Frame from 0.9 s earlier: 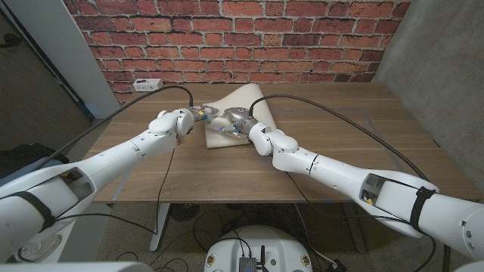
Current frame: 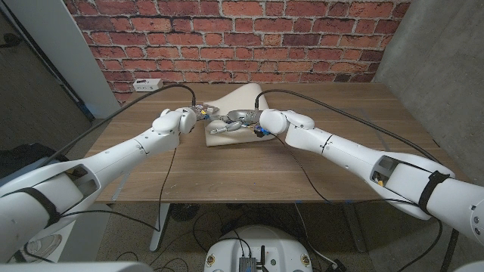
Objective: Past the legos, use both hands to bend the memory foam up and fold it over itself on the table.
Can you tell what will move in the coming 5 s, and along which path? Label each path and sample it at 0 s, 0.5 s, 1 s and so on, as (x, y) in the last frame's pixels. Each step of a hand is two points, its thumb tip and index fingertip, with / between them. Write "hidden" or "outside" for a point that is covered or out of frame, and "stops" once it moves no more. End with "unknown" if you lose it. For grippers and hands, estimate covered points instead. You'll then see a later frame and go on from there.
cream memory foam sheet: (241, 118) (242, 118) (243, 118) (243, 119) (243, 119) (243, 119) (243, 118) (244, 117) (244, 116) (247, 113) (249, 110)
left robot hand: (226, 118)/(219, 110) (227, 118)/(220, 110) (229, 119)/(221, 110) (229, 118)/(220, 110) (229, 118)/(220, 110) (229, 117)/(219, 110) (226, 113)/(218, 108) (220, 104)/(215, 101) (215, 94)/(213, 94) (206, 93)/(205, 91) (198, 92)/(198, 88)
right robot hand: (210, 132)/(212, 117) (215, 119)/(209, 116) (226, 97)/(216, 105) (240, 83)/(234, 89) (252, 76)/(245, 82) (265, 70)/(256, 75) (274, 65)/(264, 70) (277, 64)/(267, 68) (280, 63)/(271, 67) (287, 66)/(280, 68) (295, 70)/(288, 69)

